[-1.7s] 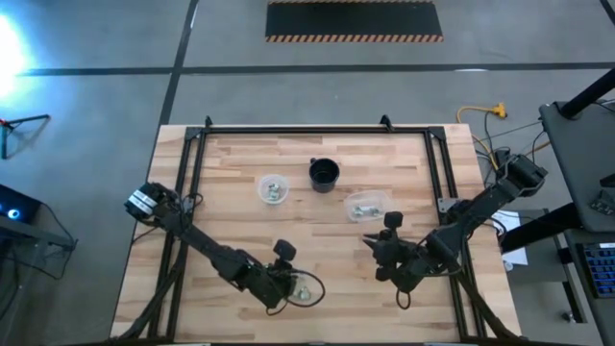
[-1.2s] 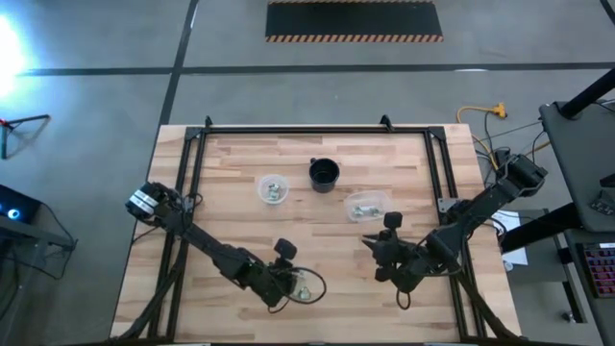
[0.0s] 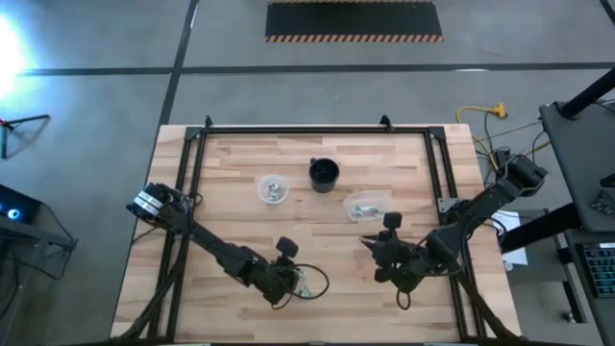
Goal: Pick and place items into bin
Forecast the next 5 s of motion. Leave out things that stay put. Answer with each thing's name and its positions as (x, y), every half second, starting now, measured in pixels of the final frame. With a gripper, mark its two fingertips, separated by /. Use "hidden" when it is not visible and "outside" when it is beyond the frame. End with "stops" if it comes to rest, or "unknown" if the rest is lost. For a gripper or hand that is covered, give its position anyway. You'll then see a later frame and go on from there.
silver bolt: (299, 273) hidden hidden hidden hidden hidden hidden hidden (275, 194) stops
robot's left gripper: (300, 270)/(299, 272) (301, 262)/(301, 262) (290, 219)/(290, 219) (269, 186)/(269, 186) (269, 186)/(269, 186) (271, 187)/(271, 187) (271, 187)/(271, 188) (275, 187)/(276, 192) (277, 232)/(277, 237) (286, 260)/(286, 265) (288, 271)/(287, 276)
robot's right gripper: (362, 240)/(363, 237) (362, 240)/(363, 237) (362, 240)/(363, 237) (362, 240)/(363, 237) (362, 240)/(363, 237) (362, 240)/(363, 237) (362, 240)/(363, 237) (358, 248)/(359, 245) (333, 278)/(332, 275) (338, 271)/(337, 268) (340, 274)/(339, 271)

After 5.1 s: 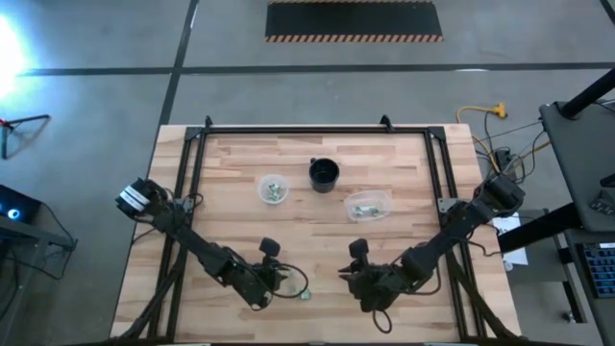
silver bolt: (289, 270) (289, 270) (292, 266) (294, 264) (294, 264) (294, 264) (294, 264) (295, 262) (295, 259) (293, 248) (292, 241)
robot's left gripper: (288, 271)/(287, 276) (287, 270)/(286, 275) (288, 268)/(287, 273) (290, 265)/(289, 270) (293, 259)/(291, 268) (297, 258)/(295, 267) (299, 256)/(297, 266) (298, 258)/(297, 264) (298, 260)/(298, 261) (298, 257)/(298, 258) (292, 228)/(292, 228)

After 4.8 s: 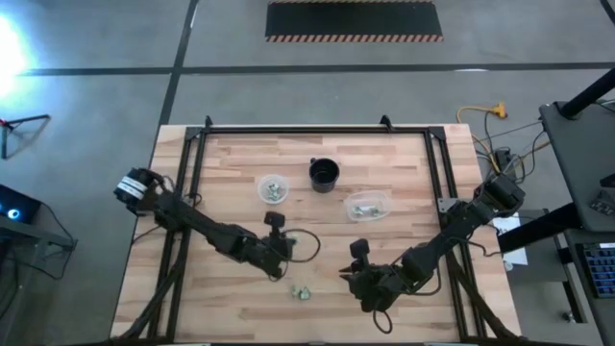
silver bolt: (292, 241) hidden hidden hidden hidden (274, 187) stops
robot's left gripper: (295, 241)/(295, 241) (289, 207)/(289, 207) (279, 181)/(279, 181) (277, 184)/(277, 185) (275, 185)/(276, 189) (269, 211)/(269, 216) (266, 220)/(267, 225) stops
robot's right gripper: (341, 274)/(340, 271) (343, 272)/(342, 269) (341, 264)/(341, 261) (343, 258)/(342, 255) (339, 270)/(338, 267) (319, 291)/(317, 289) (308, 292)/(306, 289) stops

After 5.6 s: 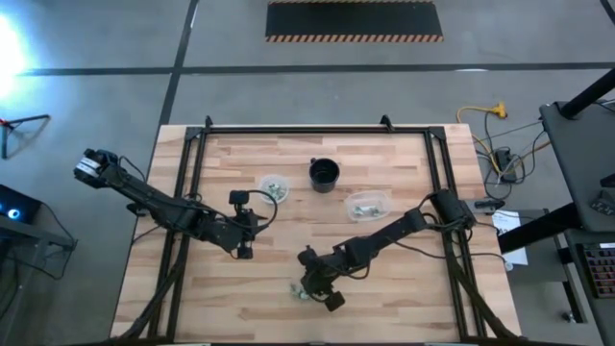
large silver bolt: (304, 293) (316, 271) (332, 244) (348, 217) (358, 206) (364, 200) hidden hidden (367, 203) stops
robot's left gripper: (267, 219)/(268, 224) (267, 219)/(268, 224) (267, 219)/(267, 224) (267, 219)/(267, 224) (268, 219)/(268, 225) (269, 220)/(270, 225) (269, 220)/(270, 225) (269, 220)/(270, 225) (271, 226)/(271, 232) (286, 263)/(285, 268) (292, 280)/(290, 285)
robot's right gripper: (306, 292)/(305, 290) (310, 283)/(310, 282) (321, 253)/(321, 252) (352, 218)/(352, 217) (367, 202)/(367, 201) (367, 200)/(368, 197) (362, 201)/(365, 196) (342, 233)/(342, 228) (324, 265)/(323, 260) (330, 262)/(329, 258) (344, 255)/(343, 251)

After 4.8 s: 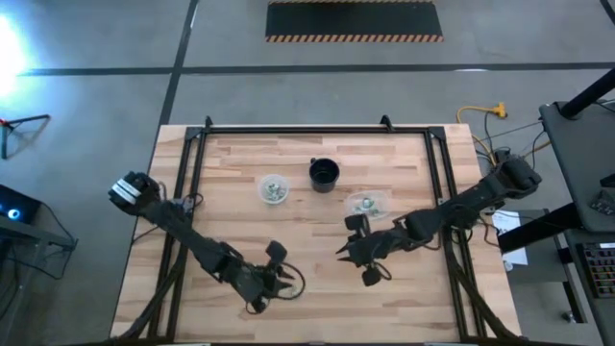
silver bolt: (293, 289) (293, 289) (293, 289) (293, 289) (293, 289) (293, 287) (292, 271) (284, 235) (276, 198) (276, 189) (275, 189)
robot's left gripper: (294, 279)/(292, 284) (293, 281)/(291, 285) (291, 282)/(288, 286) (293, 284)/(291, 288) (294, 285)/(291, 289) (293, 285)/(292, 286) (292, 268)/(292, 268) (273, 211)/(273, 211) (273, 189)/(273, 189) (275, 185)/(275, 185) (271, 183)/(272, 185)
robot's right gripper: (337, 259)/(336, 254) (350, 254)/(349, 250) stops

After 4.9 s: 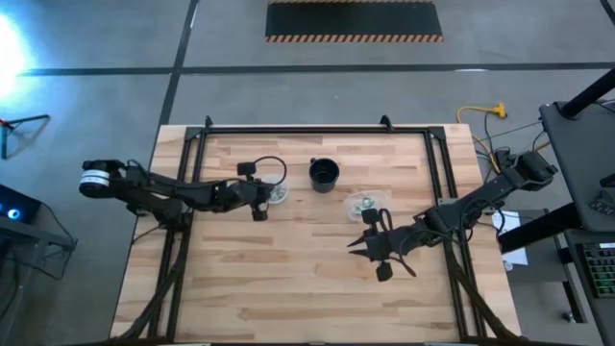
robot's left gripper: (273, 184)/(273, 185) (279, 171)/(281, 176) (269, 157)/(271, 163) (266, 170)/(267, 175) (251, 182)/(252, 187) (247, 192)/(247, 197) (243, 196)/(243, 202) (240, 196)/(240, 202) (246, 203)/(245, 208) stops
robot's right gripper: (349, 251)/(348, 247) (345, 245)/(344, 242) (368, 196)/(369, 192) (379, 188)/(380, 184) (384, 190)/(384, 187) (389, 192)/(389, 189) stops

